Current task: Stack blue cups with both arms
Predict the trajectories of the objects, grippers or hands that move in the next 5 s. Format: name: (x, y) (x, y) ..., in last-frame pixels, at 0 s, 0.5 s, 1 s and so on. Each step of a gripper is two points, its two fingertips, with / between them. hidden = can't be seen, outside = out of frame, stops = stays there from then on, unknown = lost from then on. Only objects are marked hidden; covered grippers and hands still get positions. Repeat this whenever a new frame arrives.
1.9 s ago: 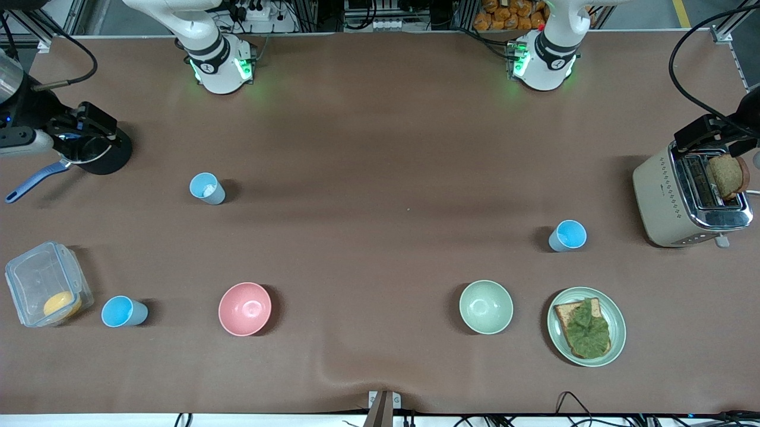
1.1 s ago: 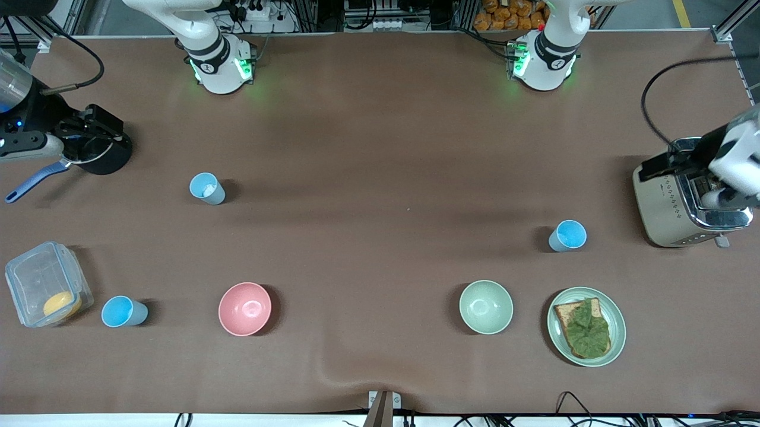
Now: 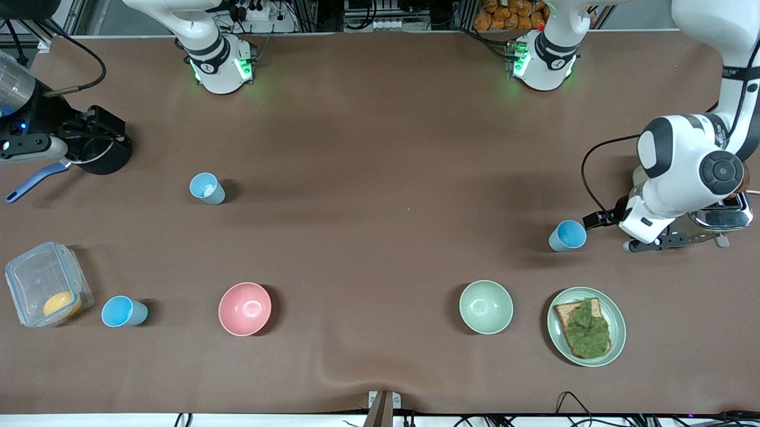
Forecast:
bright blue cup: (568, 236) (568, 236) (568, 236) (568, 236) (567, 232) (571, 203) (559, 192) (538, 187) (534, 187) stops
robot's left gripper: (588, 227)/(621, 221) (581, 232)/(613, 227) (574, 233)/(598, 229) (574, 236)/(575, 235) (575, 235)/(576, 234) (582, 205)/(583, 205) (570, 194)/(571, 194) (550, 190)/(551, 190) (545, 190)/(546, 190) stops
robot's right gripper: (80, 151)/(126, 144) (78, 141)/(123, 134) (55, 113)/(103, 105) (61, 130)/(109, 122) (63, 129)/(110, 121) (69, 135)/(114, 127) (86, 155)/(130, 147) (118, 173)/(158, 166) (124, 175)/(163, 168) (143, 188)/(179, 182) (148, 195)/(181, 188)

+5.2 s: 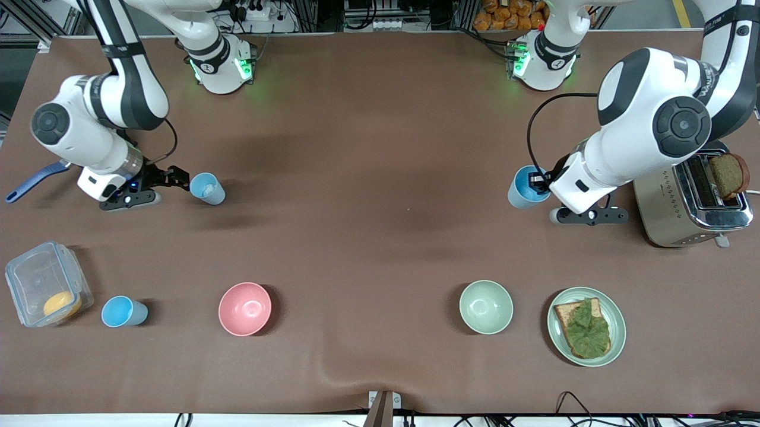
pale blue cup: (207, 189) (207, 189) (207, 189) (206, 190) (213, 193) (262, 189) (333, 175) (365, 173) (370, 178) stops
bright blue cup: (528, 187) (530, 187) (530, 188) (532, 189) (533, 190) (533, 190) (534, 190) (536, 191) (535, 190) (516, 188) (466, 184)
robot's left gripper: (539, 191)/(541, 191) (540, 191)/(541, 191) (541, 191)/(542, 191) (543, 192)/(544, 192) (544, 193)/(545, 193) (545, 193)/(546, 193) (545, 193)/(547, 193) (546, 194)/(548, 194) (547, 194)/(548, 194) (538, 192)/(539, 192) (477, 185)/(479, 185)
robot's right gripper: (154, 194)/(186, 188) (163, 196)/(194, 190) (170, 196)/(199, 190) (188, 193)/(196, 192) (197, 195)/(197, 194) (241, 198)/(242, 198) (327, 171)/(328, 170) (357, 171)/(358, 171) (359, 177)/(360, 177) (351, 182)/(368, 183) (325, 181)/(359, 184)

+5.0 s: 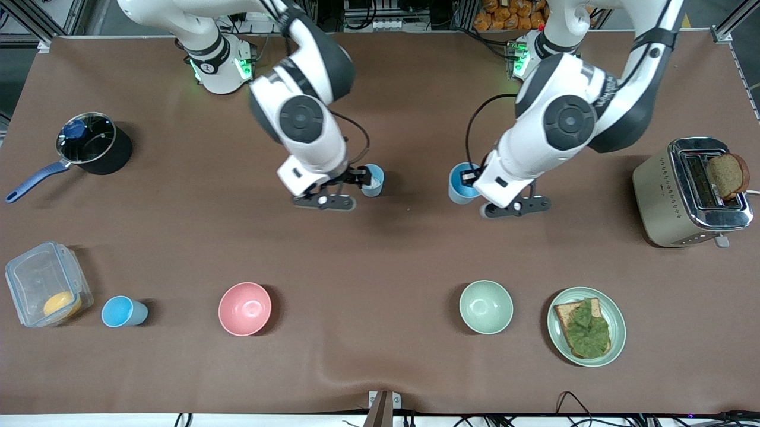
bright blue cup: (465, 184) (444, 179) (419, 173) (376, 164) (368, 165) (368, 169) stops
robot's left gripper: (477, 185)/(478, 185) (464, 186)/(465, 185) (422, 171)/(423, 171) (383, 161)/(385, 161) (380, 165)/(381, 164) (382, 169)/(383, 168) (380, 172)/(381, 172) (368, 176)/(388, 172) (382, 193)/(417, 184) (501, 209)/(534, 188) (606, 197)/(646, 181)
robot's right gripper: (324, 181)/(359, 184) (258, 180)/(299, 180) (160, 162)/(204, 158) (76, 148)/(119, 141) (83, 147)/(127, 140) (68, 141)/(116, 135) (53, 138)/(103, 132) (52, 138)/(102, 132) (51, 139)/(101, 133) (45, 140)/(95, 133) (33, 139)/(83, 132)

